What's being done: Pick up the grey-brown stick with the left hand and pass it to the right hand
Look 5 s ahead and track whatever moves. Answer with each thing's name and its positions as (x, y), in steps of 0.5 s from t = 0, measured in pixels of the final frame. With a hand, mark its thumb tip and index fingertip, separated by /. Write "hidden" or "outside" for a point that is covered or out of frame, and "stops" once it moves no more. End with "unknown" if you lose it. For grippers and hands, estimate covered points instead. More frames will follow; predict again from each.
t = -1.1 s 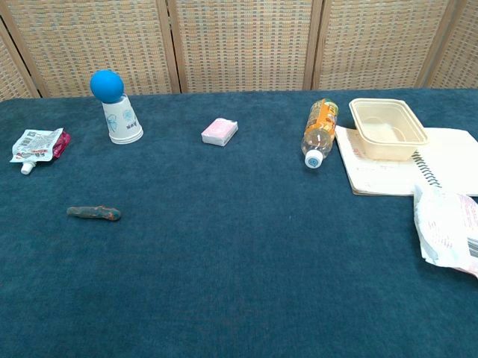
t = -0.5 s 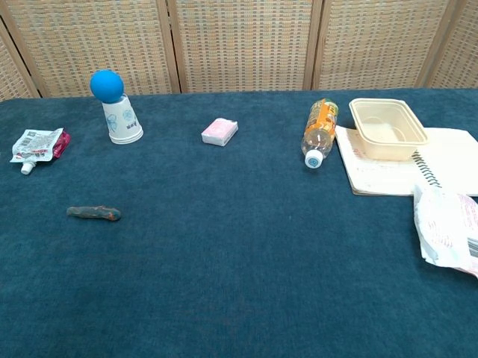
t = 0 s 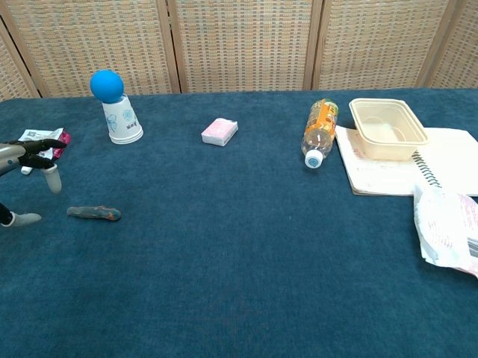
grey-brown stick: (94, 213) (94, 213) (94, 213) (94, 213) (94, 213) (92, 213) (92, 211) (105, 191) (163, 165) (257, 138) (300, 129)
left robot hand: (40, 217)/(57, 191) (63, 215)/(74, 198) (79, 218)/(88, 204) (84, 219)/(90, 206) (81, 218)/(88, 207) (80, 218)/(86, 207) (81, 217)/(86, 206) (94, 199)/(98, 188) (151, 180)/(154, 168) (242, 158)/(244, 146) (284, 150)/(284, 140)
right robot hand: outside outside outside outside outside outside outside outside outside (452, 178)/(403, 107) (378, 161)/(337, 107)

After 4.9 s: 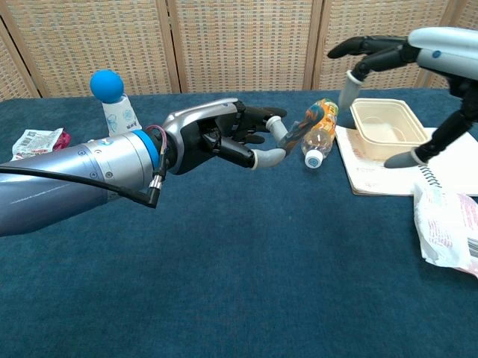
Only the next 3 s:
right robot hand: (386, 164)/(343, 109) (328, 138)/(299, 98) (325, 126)/(302, 96) (314, 128)/(300, 105) (312, 125)/(301, 110) (309, 124)/(297, 118) (314, 120)/(301, 119)

